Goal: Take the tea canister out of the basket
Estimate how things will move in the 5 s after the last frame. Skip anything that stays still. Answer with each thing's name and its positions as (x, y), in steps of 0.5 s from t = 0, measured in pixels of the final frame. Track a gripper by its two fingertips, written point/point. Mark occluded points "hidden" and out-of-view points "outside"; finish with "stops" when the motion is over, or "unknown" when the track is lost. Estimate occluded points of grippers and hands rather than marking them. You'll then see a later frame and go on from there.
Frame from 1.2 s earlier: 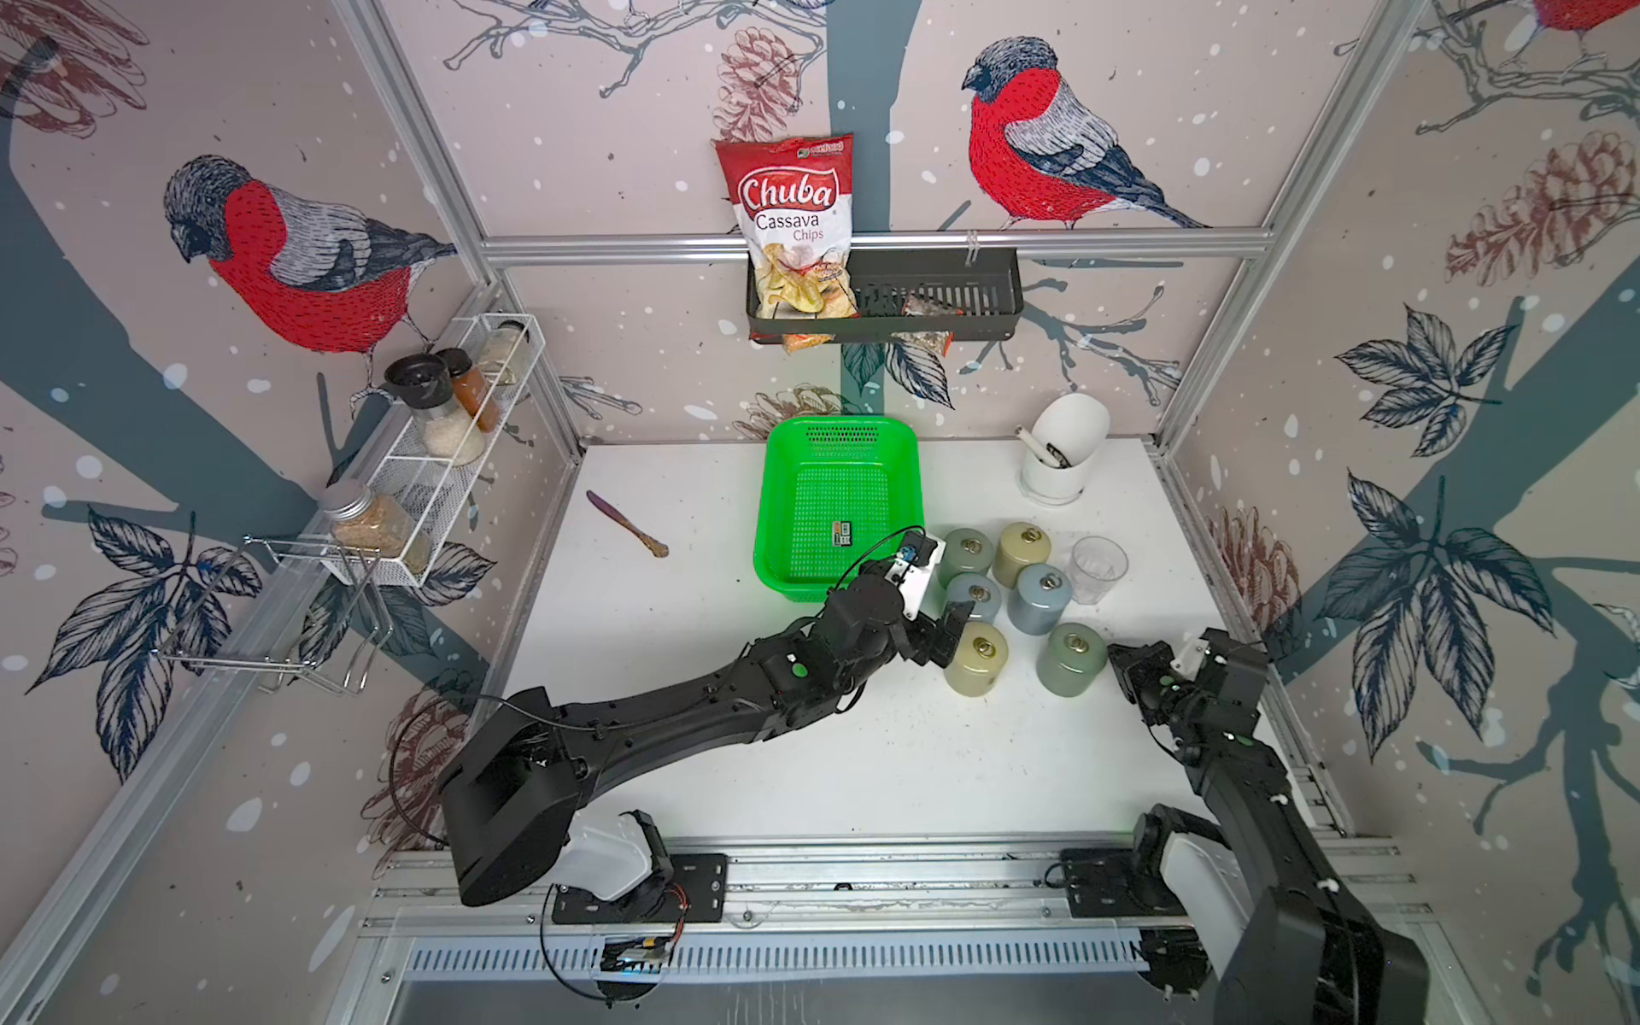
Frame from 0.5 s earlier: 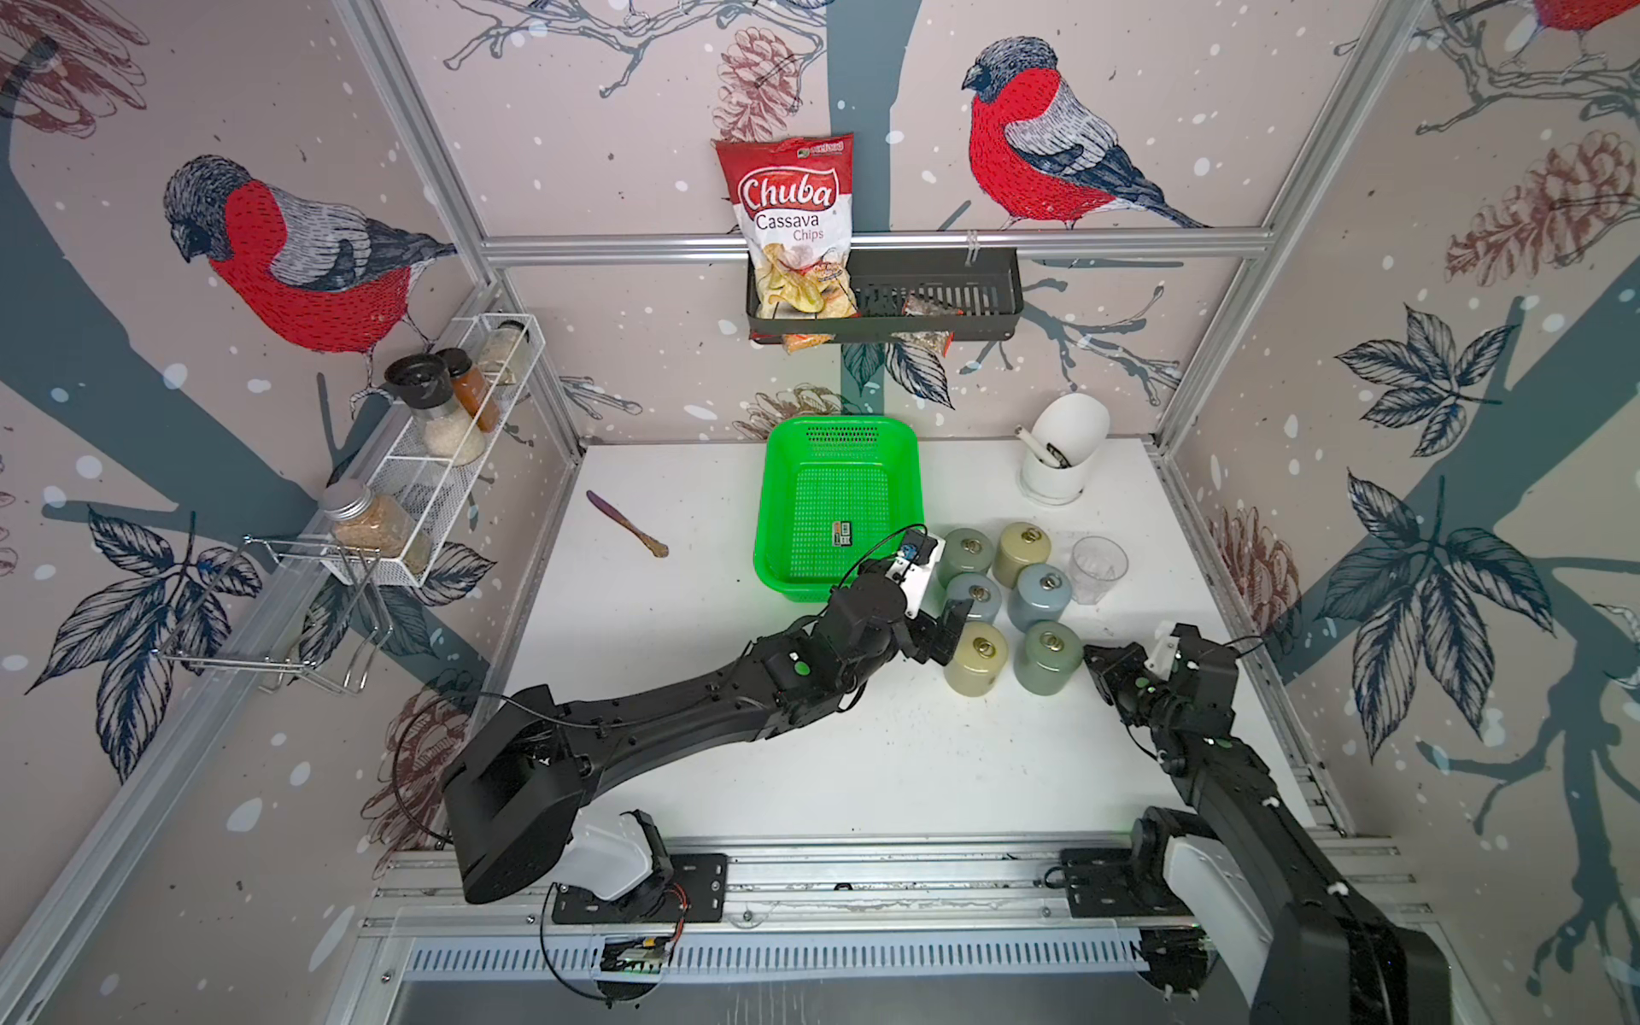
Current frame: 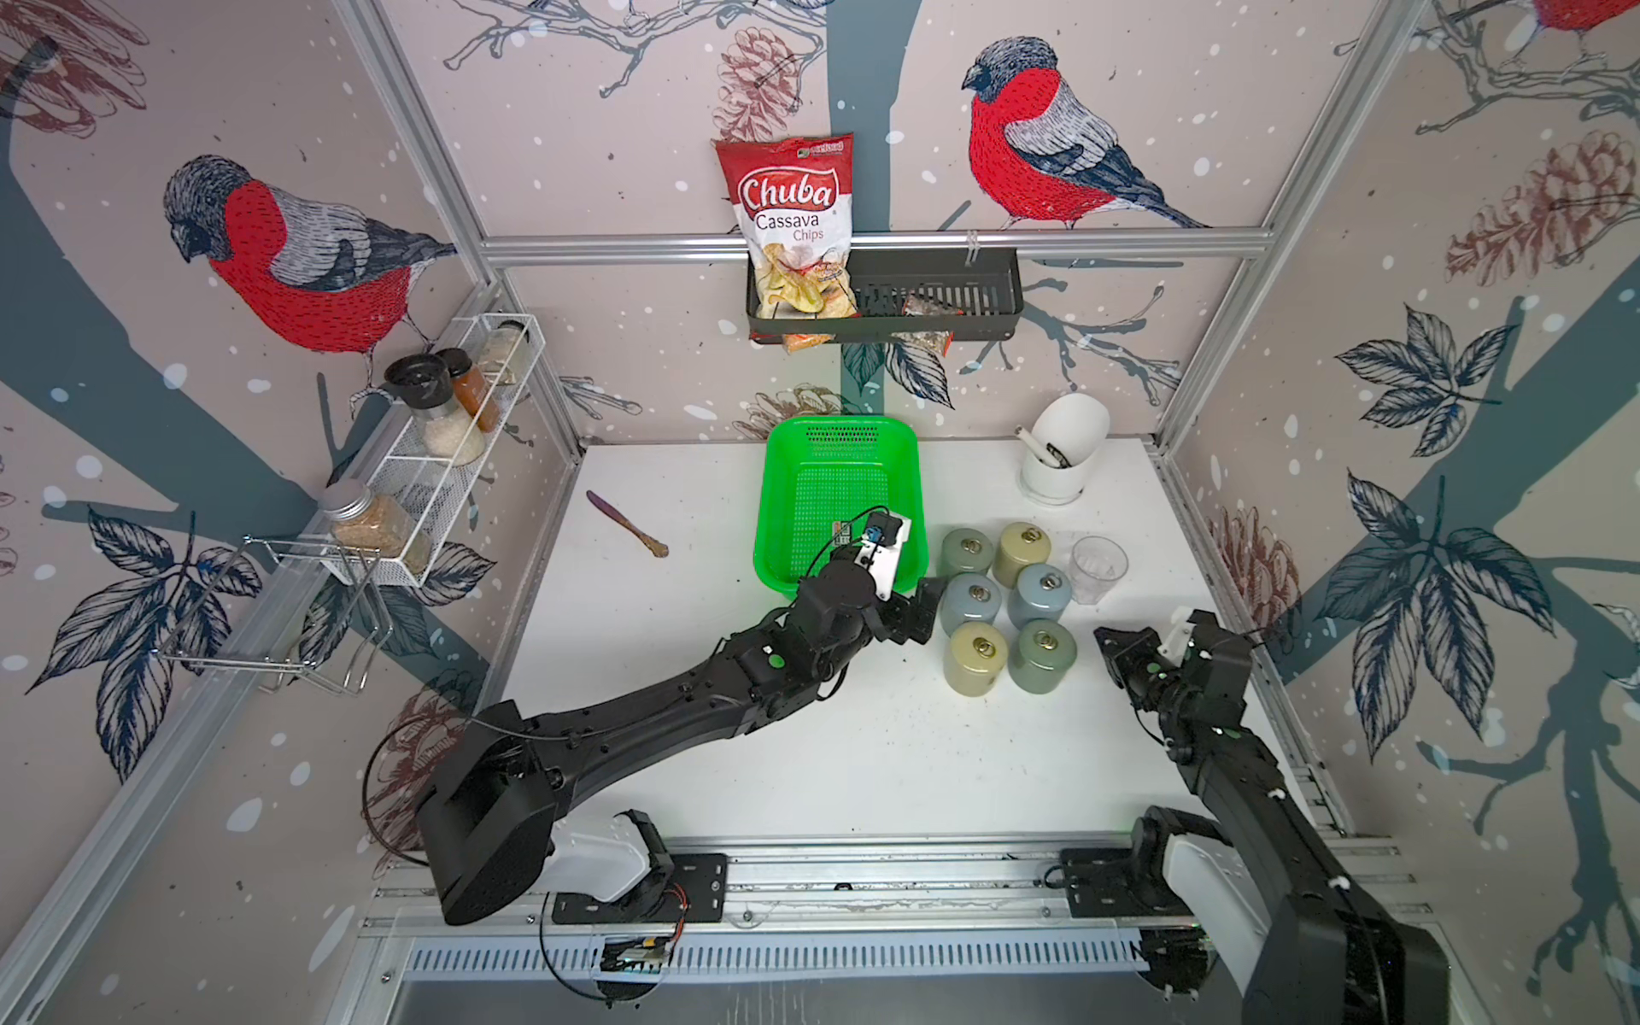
robot's left gripper: (881, 549)/(944, 579) (815, 536)/(879, 552) (786, 531)/(848, 540) (786, 533)/(848, 542) (769, 532)/(833, 539) (654, 557)/(721, 548) (626, 603)/(691, 594) (641, 574)/(704, 574) stops
robot's right gripper: (1098, 631)/(1099, 633) (1104, 616)/(1105, 618) (1086, 599)/(1086, 601) (1058, 593)/(1059, 595) (1067, 579)/(1072, 589) (1107, 536)/(1152, 563) (1103, 579)/(1165, 598) (1101, 583)/(1166, 603) (1102, 568)/(1166, 586) (1088, 579)/(1151, 592) (1089, 563)/(1153, 577)

